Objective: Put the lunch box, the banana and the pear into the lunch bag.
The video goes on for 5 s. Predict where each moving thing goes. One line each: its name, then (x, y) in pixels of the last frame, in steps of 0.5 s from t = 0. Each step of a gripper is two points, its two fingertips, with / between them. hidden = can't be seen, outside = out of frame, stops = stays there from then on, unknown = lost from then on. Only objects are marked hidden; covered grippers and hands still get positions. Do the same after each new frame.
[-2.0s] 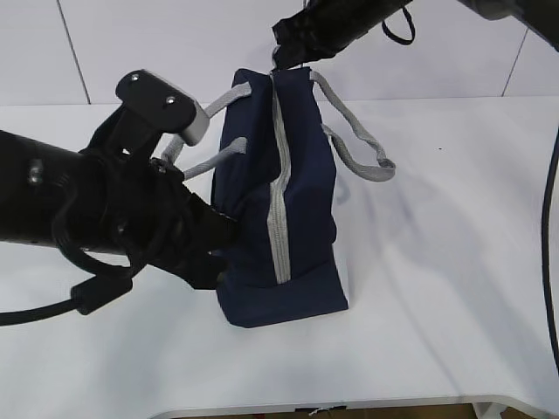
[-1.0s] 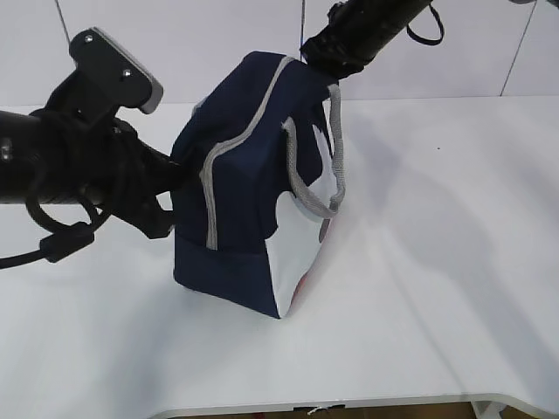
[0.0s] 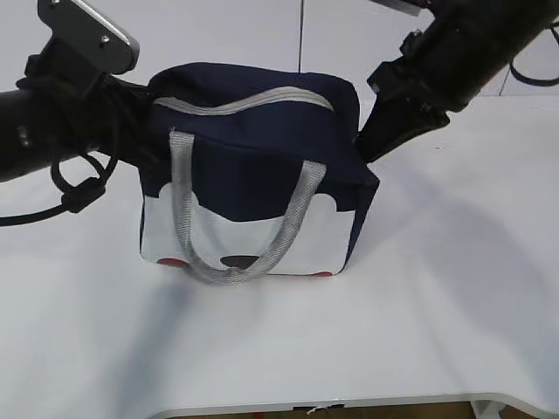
navy and white lunch bag: (253, 171) (246, 173) (269, 195) (269, 194) (269, 192) (268, 192) (267, 192) (266, 191) (265, 192) (264, 193) (256, 191)
robot's left gripper: (164, 97)/(164, 97) (164, 96)/(165, 96) (150, 100)/(185, 132) (123, 54)/(163, 95) (164, 70)/(196, 124) (240, 91)/(260, 147) (267, 134)/(275, 182) (268, 149)/(268, 150) (262, 152)/(262, 153) (260, 154)/(260, 155) (236, 142)/(236, 142)
robot's right gripper: (357, 154)/(358, 154) (357, 157)/(358, 157) (367, 125)/(368, 125) (389, 129)/(391, 129) (388, 129)/(390, 129) (388, 129)/(390, 129) (388, 129)/(390, 129) (384, 127)/(386, 127) (386, 114)/(388, 115) (396, 122)/(397, 123) (412, 136)/(413, 136)

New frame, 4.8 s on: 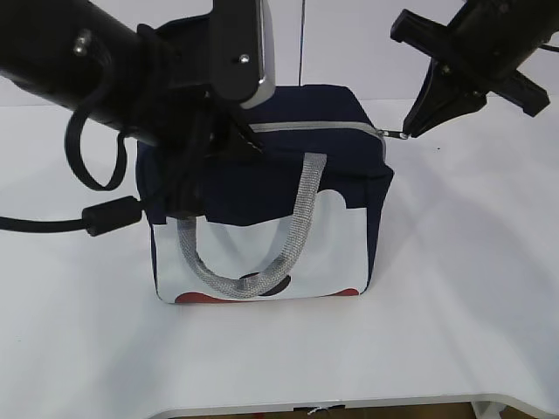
navy and white lunch bag: (262, 193) (249, 188) (232, 181) (220, 176) stops
robot's left gripper: (255, 152)/(255, 152) (224, 134)/(224, 134) (214, 130)/(214, 130) (198, 123)/(198, 123) (197, 123)/(197, 123) (197, 122)/(197, 122) (196, 122)/(197, 123) (185, 100)/(192, 148) (128, 73)/(130, 130) (18, 49)/(14, 109) outside
robot's right gripper: (407, 130)/(409, 131) (405, 153)/(407, 153) (386, 169)/(387, 169) (351, 186)/(352, 186) (343, 181)/(345, 181) (339, 172)/(359, 172) (362, 180)/(366, 162) (363, 168)/(364, 149) (367, 159)/(368, 138) (413, 117)/(416, 93) (494, 38)/(501, 6)

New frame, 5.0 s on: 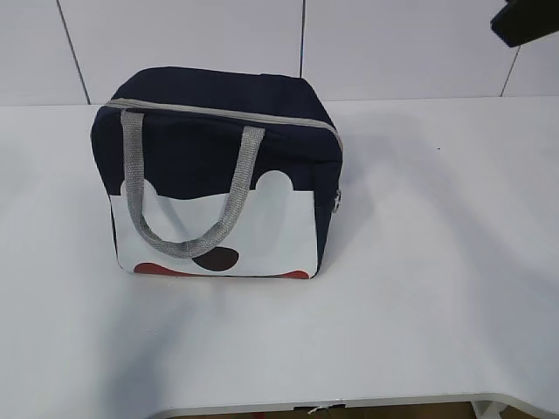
robot's right gripper: (502, 31)/outside outside outside outside stops

